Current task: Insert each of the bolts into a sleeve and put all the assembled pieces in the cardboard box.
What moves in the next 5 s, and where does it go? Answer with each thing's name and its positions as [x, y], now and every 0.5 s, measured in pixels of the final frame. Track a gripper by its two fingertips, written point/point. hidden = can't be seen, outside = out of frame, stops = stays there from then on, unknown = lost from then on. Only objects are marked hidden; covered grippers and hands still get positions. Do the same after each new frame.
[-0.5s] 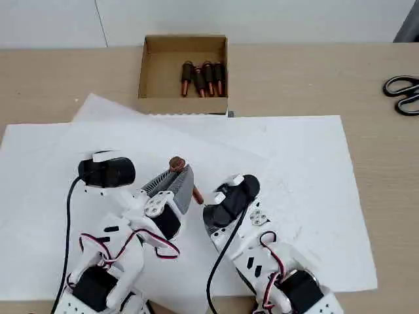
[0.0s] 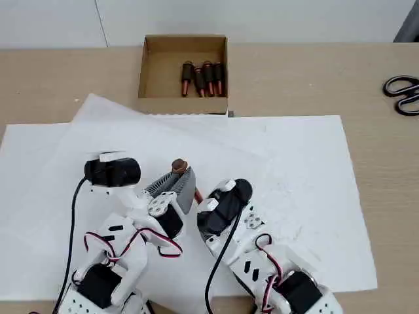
copper bolt: [189, 182] [194, 192] [198, 202] [202, 210] hidden hidden [232, 194] [245, 158] hidden hidden [196, 77]
dark sleeve: [185, 175] [189, 185] [194, 196] [198, 205] hidden hidden hidden hidden hidden hidden [193, 73]
left gripper: [177, 169]/[191, 167] [182, 180]/[196, 178] [187, 190]/[200, 190] [190, 197]/[204, 198] [187, 189]/[204, 191] [178, 181]/[195, 185] [139, 176]/[148, 182] [135, 180]/[141, 186] stops
right gripper: [201, 215]/[221, 201] [201, 215]/[218, 203] [201, 216]/[215, 205] [201, 217]/[212, 207] [202, 217]/[213, 208] [206, 214]/[217, 206] [222, 200]/[233, 192] [238, 160]/[250, 154] [218, 110]/[230, 104] [194, 71]/[205, 63] [190, 77]/[199, 65]

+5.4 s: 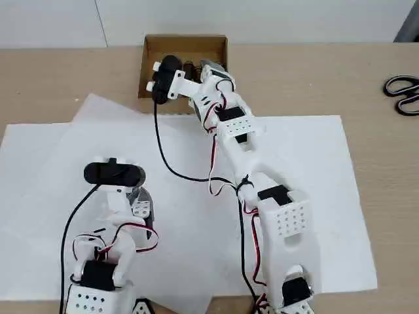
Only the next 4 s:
right gripper: [189, 78]/[202, 61] [187, 63]/[200, 47] [215, 56]/[234, 41] [274, 76]/[295, 67] [328, 132]/[348, 131] [307, 177]/[323, 176] [292, 202]/[305, 201] [292, 204]/[303, 204] [291, 207]/[301, 206]

